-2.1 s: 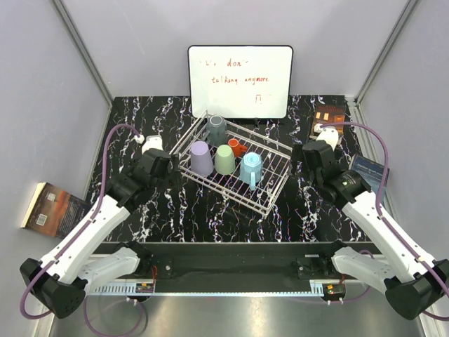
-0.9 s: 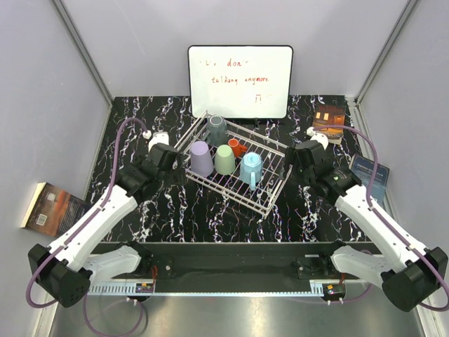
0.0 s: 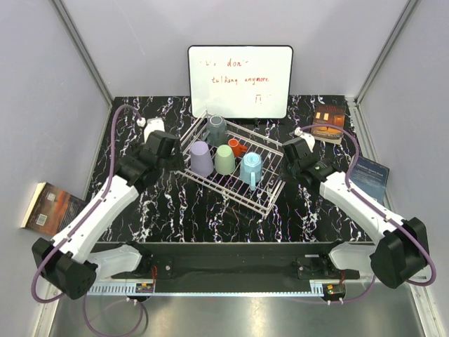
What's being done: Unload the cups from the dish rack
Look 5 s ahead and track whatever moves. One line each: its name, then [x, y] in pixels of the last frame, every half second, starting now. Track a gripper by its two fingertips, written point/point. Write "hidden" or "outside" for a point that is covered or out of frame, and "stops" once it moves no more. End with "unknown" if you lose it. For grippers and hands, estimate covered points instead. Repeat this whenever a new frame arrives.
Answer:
white wire dish rack: [231, 164] [228, 165] [228, 165] [228, 165] [228, 168] [229, 168] [236, 157] [239, 141] [241, 137] stops
light blue mug: [251, 170] [250, 170] [250, 170] [250, 170] [252, 173] [253, 171] [258, 159] [260, 141] [261, 136] stops
light green cup: [224, 160] [222, 162] [222, 162] [222, 162] [223, 168] [224, 170] [229, 159] [233, 141] stops
lavender cup: [201, 159] [200, 162] [200, 162] [200, 163] [201, 171] [202, 175] [208, 165] [213, 147] stops
dark grey mug: [215, 131] [211, 133] [211, 133] [211, 133] [207, 139] [204, 143] [208, 134] [212, 119] stops
small orange mug: [236, 147] [232, 149] [232, 149] [232, 149] [230, 153] [228, 155] [231, 145] [234, 129] stops
robot's left gripper: [150, 164]/[177, 160] [146, 156]/[171, 150] [155, 151]/[178, 146] [177, 149]/[177, 149] [176, 158]/[177, 158] [176, 167]/[177, 167] [183, 158]/[184, 158] [189, 140]/[190, 139] [190, 136]/[191, 136] [183, 140]/[192, 138] [168, 134]/[189, 129]
robot's right gripper: [280, 174]/[287, 175] [282, 173]/[283, 173] [282, 173]/[283, 173] [283, 173]/[283, 173] [286, 172]/[286, 172] [288, 165]/[289, 166] [292, 154]/[292, 154] [293, 135]/[293, 135] [292, 128]/[292, 128] [282, 136]/[302, 143] [289, 114]/[311, 125]

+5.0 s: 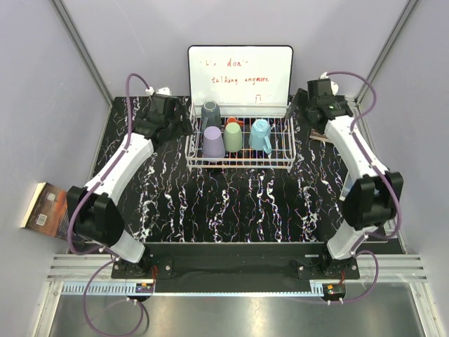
light blue mug: [260, 136] [260, 136] [260, 136] [260, 136] [261, 138] [266, 128] [264, 150] [253, 158] [247, 163] [246, 160] [240, 166]
robot's left gripper: [169, 134]/[190, 129] [161, 159]/[183, 154] [158, 183]/[180, 178] [157, 187]/[180, 181] [159, 187]/[181, 182] [168, 176]/[190, 171] [192, 160]/[210, 155] [219, 161]/[233, 157] [237, 169]/[249, 167] [249, 160]/[249, 160] [247, 167]/[249, 167]
robot's right gripper: [289, 116]/[310, 126] [263, 134]/[287, 138] [253, 126]/[275, 130] [249, 132]/[270, 135] [253, 133]/[271, 135] [257, 120]/[277, 123] [256, 145]/[267, 154] [252, 150]/[257, 158] [244, 158]/[249, 165] [245, 153]/[244, 164] [243, 160]/[246, 171]

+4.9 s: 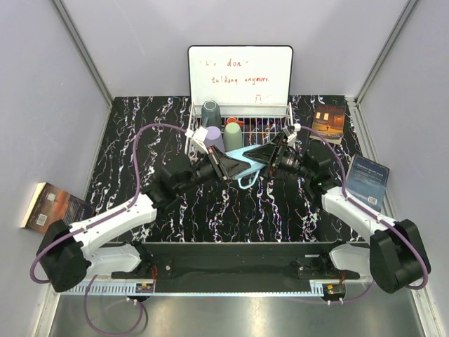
light blue mug: [246, 164] [223, 173] [170, 147] [144, 140] [135, 139] stops
robot's left gripper: [248, 163]/[249, 163] [230, 170]/[232, 170] [178, 139]/[180, 139] [154, 136]/[156, 135] [140, 131]/[141, 130] [143, 136]/[144, 135] [142, 135]/[143, 134] [143, 139]/[145, 138] [139, 145]/[149, 140] [128, 130]/[143, 121] [141, 124]/[160, 115]
robot's right gripper: [244, 156]/[245, 166] [244, 164]/[250, 172] [251, 154]/[264, 158] [260, 158]/[280, 163] [265, 163]/[286, 168] [266, 166]/[288, 171] [267, 170]/[289, 175] [269, 172]/[290, 178] [269, 174]/[291, 179] [268, 174]/[290, 179] [258, 147]/[280, 151]

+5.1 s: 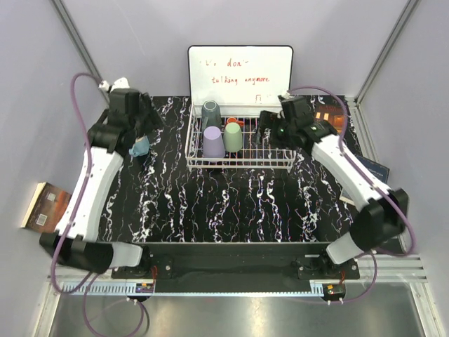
light green cup: [233, 138] [233, 138] [233, 138] [234, 138] [235, 139] [240, 136] [250, 142] [243, 147] [240, 150] [238, 151] [207, 157]
robot's left gripper: [140, 129]/[159, 120] [142, 164]/[161, 155] [146, 168]/[165, 161] [148, 170]/[168, 163] [151, 170]/[171, 163] [158, 169]/[177, 162] [188, 156]/[203, 149] [220, 153]/[230, 149] [242, 155]/[247, 153] [245, 152]/[246, 152] [218, 153]/[220, 153]
robot's right gripper: [253, 141]/[275, 145] [226, 116]/[248, 117] [222, 128]/[244, 128] [226, 133]/[243, 132] [228, 132]/[243, 132] [236, 123]/[253, 124] [256, 135]/[265, 141] [252, 143]/[252, 150] [249, 147]/[248, 154] [247, 147]/[247, 155] [247, 141]/[257, 147]

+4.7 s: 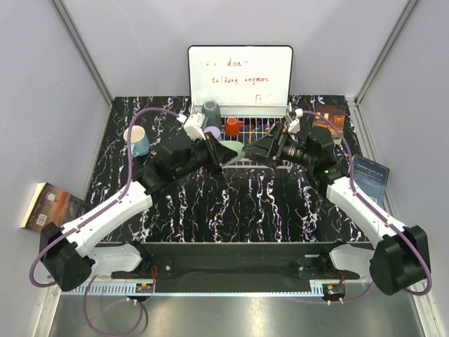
light green cup: [229, 152] [187, 161] [145, 170] [128, 175] [129, 176] [130, 176] [130, 176] [130, 176] hidden hidden hidden
robot's left gripper: [235, 152]/[237, 152] [180, 147]/[182, 147] [139, 174]/[141, 173] [137, 176]/[139, 175] [140, 176]/[142, 175] [139, 176]/[142, 174] [126, 169]/[139, 159] [123, 159]/[145, 143] [144, 186]/[166, 174] [140, 189]/[164, 176] [139, 190]/[162, 178]
robot's right gripper: [244, 149]/[250, 157] [252, 141]/[268, 147] [255, 148]/[272, 156] [256, 153]/[274, 160] [256, 154]/[275, 160] [255, 155]/[274, 162] [255, 155]/[274, 162] [237, 147]/[260, 148] [212, 140]/[235, 135] [202, 142]/[224, 135] [207, 146]/[223, 140]

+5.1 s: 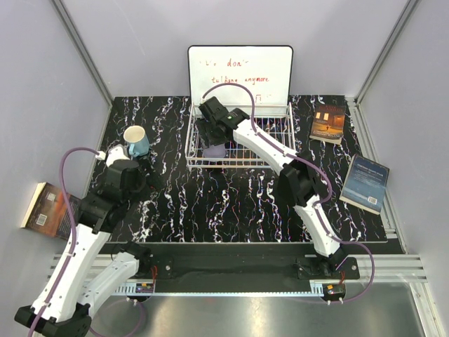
lavender cup: [214, 145] [223, 138] [234, 156] [239, 165] [236, 161] [235, 162] [227, 154] [175, 168] hidden [157, 176] [159, 173]
robot's left gripper: [139, 190]/[162, 178] [141, 189]/[164, 177] [174, 173]/[197, 165] [208, 166]/[225, 161] [223, 166]/[234, 163] [242, 164]/[242, 164] [230, 159]/[233, 159] [179, 169]/[181, 169] [166, 178]/[168, 178] [165, 177]/[167, 176] [172, 170]/[173, 170]
robot's right gripper: [207, 146]/[223, 141] [216, 136]/[234, 131] [236, 164]/[253, 162] [242, 160]/[248, 166] [238, 160]/[240, 166] [237, 159]/[236, 166] [236, 154]/[241, 161] [247, 156]/[263, 159] [249, 160]/[267, 163] [250, 165]/[268, 168] [250, 167]/[269, 170]

